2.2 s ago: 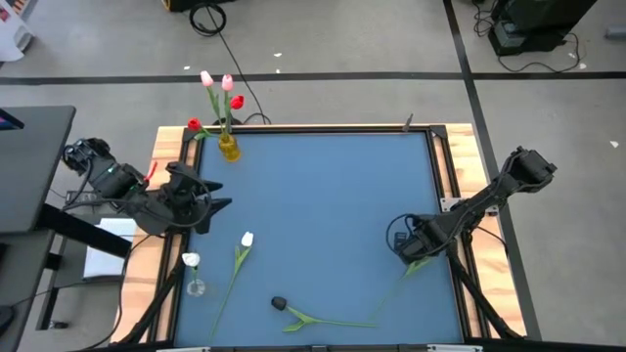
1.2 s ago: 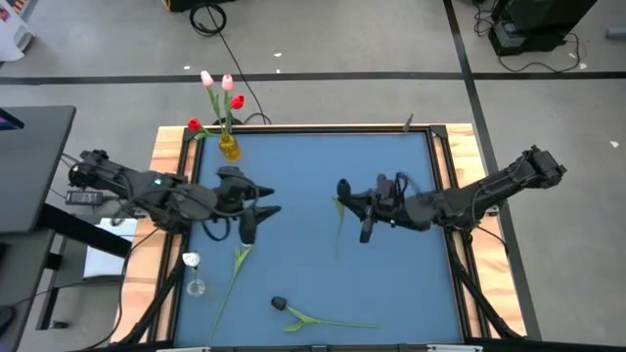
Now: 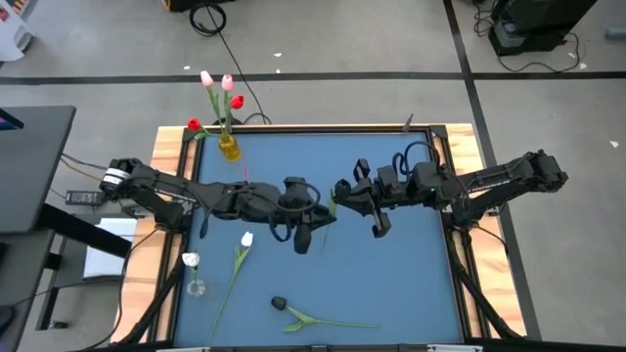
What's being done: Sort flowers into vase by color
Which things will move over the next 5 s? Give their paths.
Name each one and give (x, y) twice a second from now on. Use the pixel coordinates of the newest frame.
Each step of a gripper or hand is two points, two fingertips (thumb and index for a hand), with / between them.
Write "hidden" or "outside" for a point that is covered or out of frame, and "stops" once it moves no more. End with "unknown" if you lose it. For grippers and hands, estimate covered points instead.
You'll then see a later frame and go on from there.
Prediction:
black tulip: (335, 203) (319, 204) (258, 238) (196, 272) (159, 295) (158, 293) (158, 291) (171, 286) (185, 282) (193, 281) (196, 282)
robot's left gripper: (334, 212)/(335, 219) (316, 221)/(316, 221) (249, 235)/(249, 236) (192, 291)/(191, 291) (170, 295)/(170, 295) (169, 298)/(169, 298) (170, 291)/(170, 291) (179, 289)/(179, 290) (184, 281)/(173, 291) (179, 260)/(164, 274) (198, 202)/(195, 212)
robot's right gripper: (334, 201)/(334, 199) (332, 190)/(331, 182) (330, 187)/(332, 181) (333, 181)/(336, 177) (338, 186)/(342, 184) (346, 189)/(349, 188) (348, 194)/(351, 193) (348, 194)/(350, 193) (343, 202)/(346, 200) (325, 236)/(329, 234) (324, 249)/(330, 249)

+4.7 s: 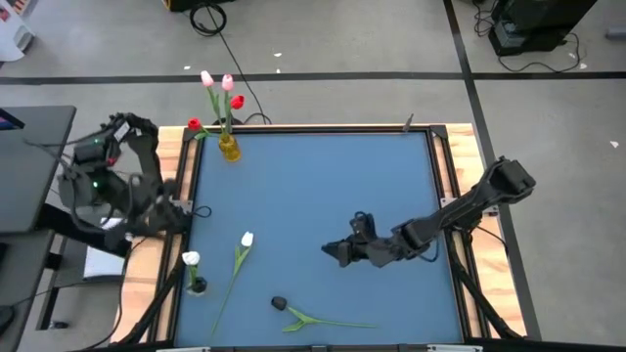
white tulip: (235, 272) (235, 272) (235, 272) (235, 272) (235, 272) (235, 272) (235, 272) (237, 269) (272, 250) (289, 209) (224, 192)
robot's left gripper: (183, 232)/(172, 245) (206, 209)/(205, 218) (237, 217)/(241, 223) (242, 220)/(248, 226) (238, 243)/(244, 249) (231, 258)/(238, 263) (231, 262)/(242, 270) (236, 265)/(238, 266) (270, 256)/(271, 257) (289, 212)/(290, 212) (230, 193)/(230, 193)
robot's right gripper: (322, 248)/(327, 245) (324, 254)/(331, 253) (321, 251)/(328, 249) (322, 253)/(329, 250) (331, 262)/(338, 257) (337, 265)/(344, 260) (338, 266)/(345, 261) (339, 269)/(346, 263) (338, 268)/(345, 263) stops

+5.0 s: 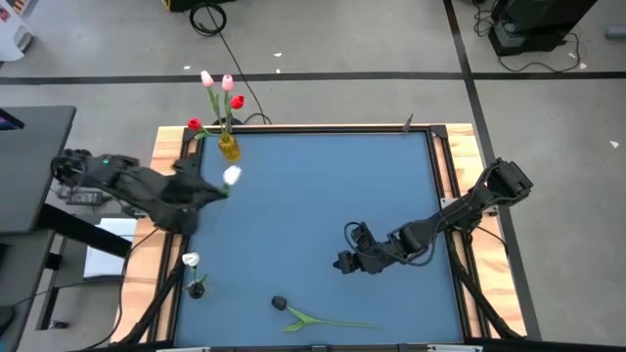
white tulip: (224, 192) (186, 228) (177, 246) (178, 256) (175, 266) stops
black tulip: (313, 318) (313, 318) (313, 318) (313, 318) (313, 318) (313, 318) (313, 318) (313, 317) (312, 315) (309, 310) (298, 287)
robot's left gripper: (230, 193)/(230, 193) (180, 233)/(180, 233) (181, 255)/(181, 255) (183, 260)/(180, 261) (184, 259)/(165, 268) (177, 229)/(155, 246) (235, 209)/(225, 232) (246, 193)/(242, 216) (247, 192)/(243, 215) (247, 191)/(243, 214) (238, 184)/(233, 207)
robot's right gripper: (334, 266)/(342, 264) (335, 266)/(343, 267) (337, 270)/(345, 271) (339, 277)/(348, 278) (331, 266)/(339, 268) (326, 279)/(330, 272) (334, 294)/(334, 280) (319, 323)/(318, 308) (324, 321)/(323, 309) (317, 322)/(316, 315) (305, 294)/(305, 293)

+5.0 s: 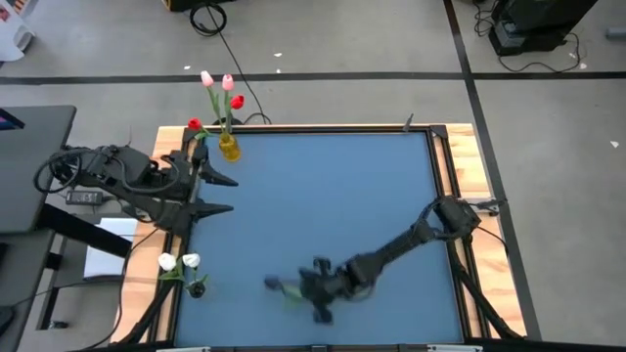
black tulip: (301, 291) (270, 242) (264, 214) (259, 185) (256, 178) (239, 179) (180, 197) (150, 220) (148, 238) (167, 255) (165, 263)
robot's left gripper: (239, 185)/(234, 208) (229, 174)/(229, 192) (235, 181)/(237, 197) (245, 174)/(245, 192) (261, 176)/(262, 194) (259, 182)/(259, 184) (195, 210)/(195, 210) (150, 235)/(149, 236) (155, 259)/(155, 259) (169, 268)/(169, 268) (170, 268)/(163, 270)
robot's right gripper: (308, 299)/(308, 298) (266, 235)/(266, 234) (255, 192)/(255, 191) (255, 188)/(255, 188) (255, 190)/(255, 190) (254, 190)/(255, 184) (255, 191)/(259, 186) (256, 185)/(260, 180) (257, 179)/(261, 174) (256, 182)/(260, 178) (255, 188)/(259, 183)

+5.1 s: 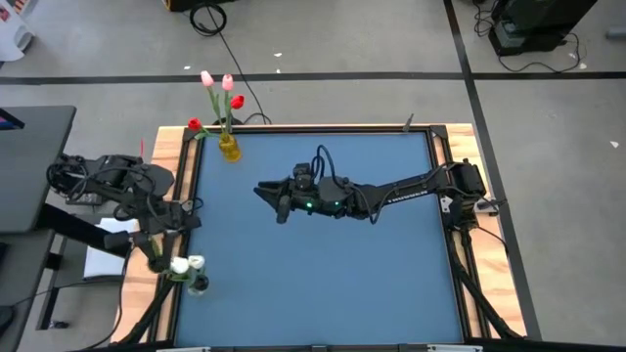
black tulip: (164, 264) (168, 288) stops
robot's left gripper: (168, 269)/(158, 271) (151, 265)/(137, 268) (195, 192)/(190, 203) (238, 200)/(238, 200) (242, 211)/(242, 211) (241, 205)/(241, 205) (231, 196)/(231, 196) (231, 195)/(231, 195) (231, 195)/(231, 195) (240, 198)/(240, 198) (243, 200)/(243, 200)
robot's right gripper: (255, 188)/(259, 184) (254, 193)/(257, 187) (288, 178)/(289, 176) (318, 189)/(318, 189) (345, 187)/(345, 187) (367, 186)/(367, 186) (389, 184)/(389, 184) (388, 188)/(388, 188) (390, 186)/(390, 186) stops

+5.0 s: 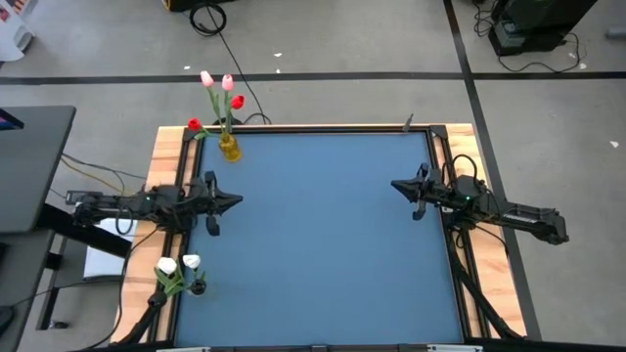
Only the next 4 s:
human hand: outside outside outside outside outside outside (0, 320)/(5, 311) (0, 314)/(7, 305) (0, 307)/(8, 299)

